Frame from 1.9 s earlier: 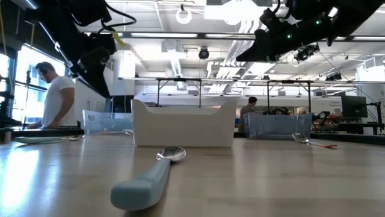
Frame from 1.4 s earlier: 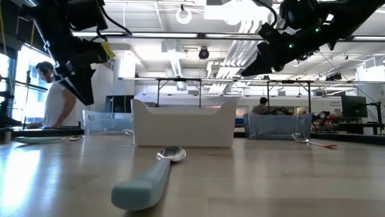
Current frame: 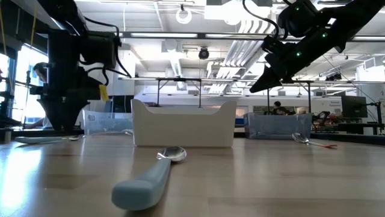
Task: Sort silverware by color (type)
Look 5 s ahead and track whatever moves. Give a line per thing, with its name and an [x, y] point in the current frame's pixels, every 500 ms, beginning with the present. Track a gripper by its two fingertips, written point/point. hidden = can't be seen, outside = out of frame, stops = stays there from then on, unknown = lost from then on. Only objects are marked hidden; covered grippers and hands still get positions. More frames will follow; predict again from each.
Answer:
spoon with pale green handle: [49, 139] [49, 139] [51, 132] [80, 124] [125, 119] [171, 113] hidden hidden hidden hidden hidden
robot's left gripper: [59, 130]/[69, 133] [55, 143]/[65, 145] [61, 141]/[61, 141] [106, 101]/[106, 101] [171, 82]/[171, 82] [192, 100]/[192, 100] [189, 127]/[190, 127] [188, 111]/[191, 111] [173, 83]/[175, 82] [152, 90]/[153, 88] [150, 95]/[151, 93]
robot's right gripper: [251, 91]/[251, 91] [253, 93]/[253, 93] [253, 93]/[253, 93] [249, 87]/[249, 87] [247, 84]/[247, 84] [248, 85]/[248, 85] [248, 85]/[248, 85] [248, 82]/[248, 82] [246, 80]/[246, 80] [255, 87]/[255, 87] [297, 117]/[305, 118]

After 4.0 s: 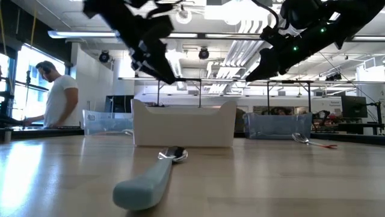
spoon with red handle: [313, 142] [313, 142] [313, 142] [308, 139] [286, 124] [264, 109] [250, 88] [241, 63] [235, 42] [236, 32] [236, 29]
robot's left gripper: [173, 83]/[175, 82] [152, 90]/[153, 88] [150, 95]/[151, 93] [149, 95]/[151, 94] [149, 95]/[151, 93] [151, 93]/[152, 91] [157, 78]/[158, 75] [169, 54]/[170, 51] [220, 55]/[225, 49] [230, 46]/[237, 38] [237, 33]/[240, 27]
robot's right gripper: [246, 80]/[246, 80] [255, 87]/[255, 87] [297, 117]/[305, 118] [305, 143]/[315, 143] [299, 143]/[300, 143] [259, 110]/[259, 110] [235, 89]/[236, 89] [232, 59]/[232, 59] [232, 37]/[232, 37] [235, 22]/[235, 22] [235, 18]/[235, 18]

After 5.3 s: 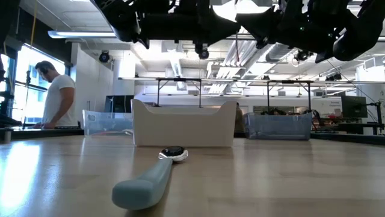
spoon with red handle: [236, 28] [236, 29] [235, 29] [222, 35] [164, 61] [128, 88] [117, 114] [115, 127] [115, 131] stops
robot's left gripper: [239, 29]/[240, 28] [240, 28]/[241, 25] [246, 30]/[248, 28] [240, 41]/[240, 41] [170, 80]/[170, 80] [123, 94]/[123, 94] [115, 116]/[115, 116] [114, 130]/[114, 130] [111, 127]/[111, 129] [126, 92]/[127, 93] [149, 70]/[149, 70]
robot's right gripper: [236, 16]/[236, 16] [236, 16]/[236, 16] [236, 16]/[236, 16] [235, 17]/[235, 20] [234, 20]/[234, 24] [234, 20]/[234, 24] [234, 22]/[233, 26] [234, 22]/[233, 26] [234, 23]/[233, 27] [227, 50]/[228, 51] [232, 82]/[232, 82]

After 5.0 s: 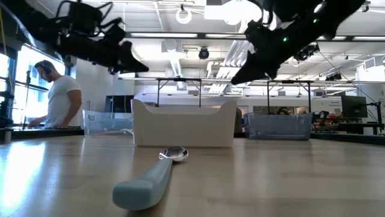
spoon with gray handle: hidden hidden hidden hidden hidden hidden [250, 90] [190, 17] [182, 2] [183, 3] [184, 4]
robot's left gripper: [149, 70]/[149, 70] [148, 59]/[148, 58] [149, 55]/[149, 55] [149, 54]/[149, 53] [151, 48]/[151, 47] [151, 51]/[151, 51] [150, 40]/[150, 39] [146, 12]/[140, 6] outside outside outside
robot's right gripper: [232, 82]/[232, 82] [327, 72]/[334, 77] outside outside outside [379, 151]/[381, 152] [199, 53]/[199, 54] outside outside stops

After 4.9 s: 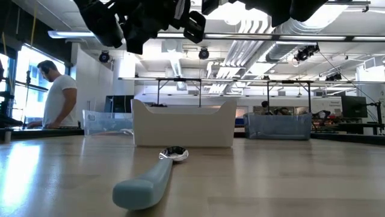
spoon with gray handle: [182, 2] [196, 10] [205, 44] [204, 53] [205, 51] [214, 41] [235, 47] [261, 91] [271, 118] [271, 133] [271, 134]
robot's left gripper: outside outside [217, 54]/[217, 53] [211, 67]/[212, 66] [213, 63]/[214, 63] [212, 64]/[214, 63] [207, 63]/[210, 59] [185, 47]/[186, 45] [184, 47]/[185, 46] [184, 50]/[185, 49] [184, 62]/[184, 62]
robot's right gripper: outside outside [226, 5]/[230, 13] [210, 37]/[222, 40] [201, 40]/[209, 43] [205, 37]/[205, 38] [243, 47]/[243, 47] [263, 96]/[263, 96] [269, 119]/[269, 119] [269, 121]/[270, 120] [250, 88]/[251, 88]

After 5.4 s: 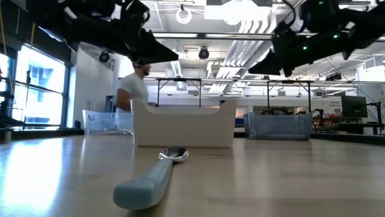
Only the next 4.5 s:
metal utensil with red handle: hidden hidden hidden hidden hidden hidden hidden [60, 101] [161, 68] [186, 75]
robot's left gripper: [180, 57]/[180, 57] [125, 79]/[125, 79] [91, 97]/[92, 96] [35, 97]/[35, 96] outside outside outside [47, 106]/[48, 106] [164, 66]/[164, 66] [187, 75]/[187, 75]
robot's right gripper: [249, 72]/[249, 72] [252, 59]/[252, 59] [251, 51]/[251, 51] [253, 52]/[253, 52] [254, 44]/[254, 44] [252, 49]/[252, 49] [252, 50]/[252, 50] [251, 52]/[251, 52] [243, 48]/[243, 48] [215, 45]/[217, 50]

